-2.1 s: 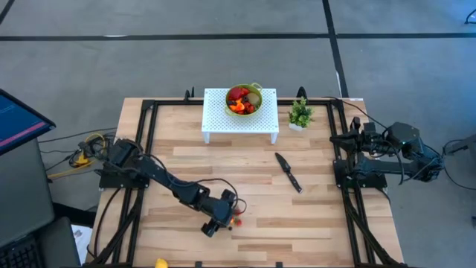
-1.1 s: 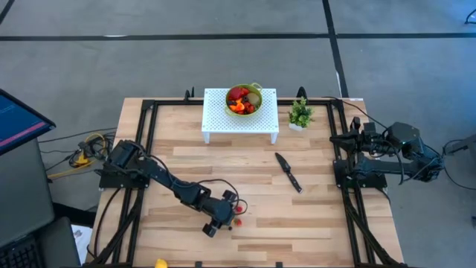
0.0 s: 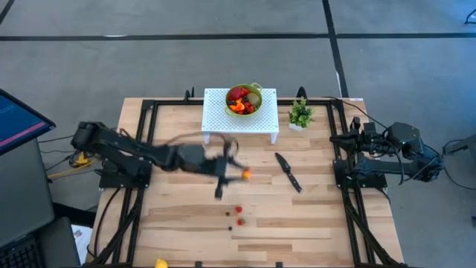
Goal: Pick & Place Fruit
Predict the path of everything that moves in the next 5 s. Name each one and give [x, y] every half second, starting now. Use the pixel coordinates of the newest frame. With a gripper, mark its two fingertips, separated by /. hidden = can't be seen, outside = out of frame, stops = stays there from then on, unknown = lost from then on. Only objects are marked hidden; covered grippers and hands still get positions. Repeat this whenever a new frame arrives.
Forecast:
orange fruit piece: [245, 174] [243, 140] [241, 106] [240, 99] [245, 103] [248, 106] stops
robot's left gripper: [250, 172]/[249, 179] [243, 103]/[245, 109] [241, 95]/[244, 99] [243, 98]/[245, 102] [242, 95]/[246, 103] [244, 128]/[245, 137] [233, 197]/[228, 206] [230, 215]/[225, 221] [231, 213]/[227, 219] [232, 211]/[228, 216] [231, 211]/[230, 213]

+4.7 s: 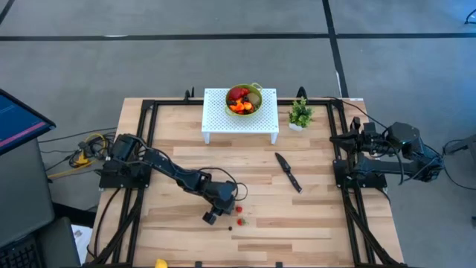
blackberry: hidden hidden hidden [243, 187] [240, 117] [242, 94] [246, 99] stops
robot's left gripper: [231, 211]/[229, 215] [231, 211]/[230, 213] [231, 211]/[230, 213] [245, 186]/[244, 189] [244, 112]/[245, 115] [243, 91]/[245, 94] [247, 98]/[248, 100] [245, 95]/[247, 99] [247, 99]/[250, 105] [245, 171]/[242, 180] [243, 201]/[236, 216]

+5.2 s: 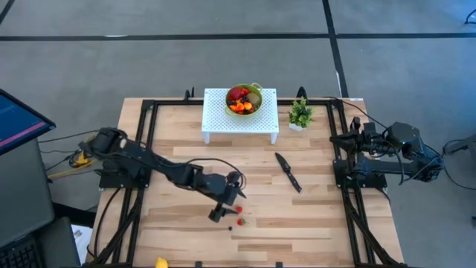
red raspberry: [239, 209] [239, 209] [239, 209] [239, 209] [239, 209] [243, 204] [242, 166] [241, 128] [240, 98] stops
robot's left gripper: [245, 199]/[239, 214] [243, 202]/[237, 215] [244, 203]/[239, 215] [242, 209]/[239, 214] [242, 209]/[240, 213] [246, 202]/[244, 207] [252, 140]/[253, 145] [241, 96]/[243, 101] [242, 96]/[244, 100] [242, 96]/[245, 102] [244, 100]/[248, 109]

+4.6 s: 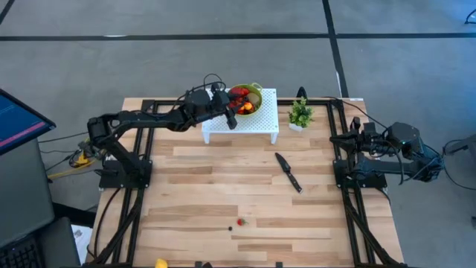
robot's left gripper: [241, 95]/[245, 102] [245, 103]/[249, 113] [249, 139]/[250, 150] [238, 197]/[232, 208] [234, 223]/[222, 238] [234, 228]/[223, 241] [233, 228]/[223, 240] [235, 225]/[226, 237] [234, 227]/[229, 233] stops

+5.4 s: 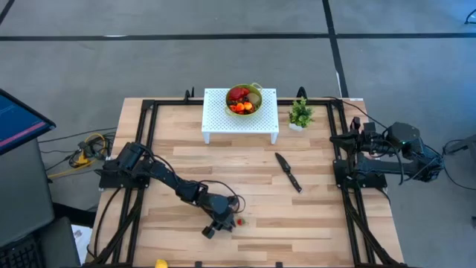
blueberry: [231, 229] [239, 204] [248, 179] [257, 154] [253, 130] [249, 106] [248, 102] stops
robot's left gripper: [233, 229]/[230, 233] [233, 230]/[231, 232] [240, 223]/[238, 225] [260, 153]/[260, 157] [254, 103]/[255, 106] [248, 98]/[249, 101] [249, 100]/[250, 103] [249, 97]/[252, 105] [254, 147]/[253, 157] [238, 206]/[231, 218] [243, 210]/[236, 229]

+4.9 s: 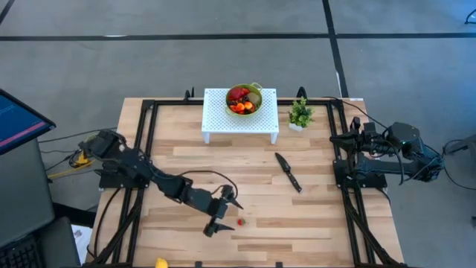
strawberry: [241, 222] [241, 222] [241, 222] [241, 222] [241, 220] [242, 218] [246, 194] [247, 144] [239, 95] [241, 89] [243, 91]
robot's left gripper: [243, 209]/[235, 229] [244, 211]/[239, 228] [244, 211]/[240, 227] [244, 214]/[241, 228] [244, 216]/[242, 225] [243, 217]/[242, 223] [245, 215]/[244, 221] [252, 140]/[253, 146] [241, 82]/[245, 87] [245, 87]/[248, 91] [245, 88]/[249, 92]

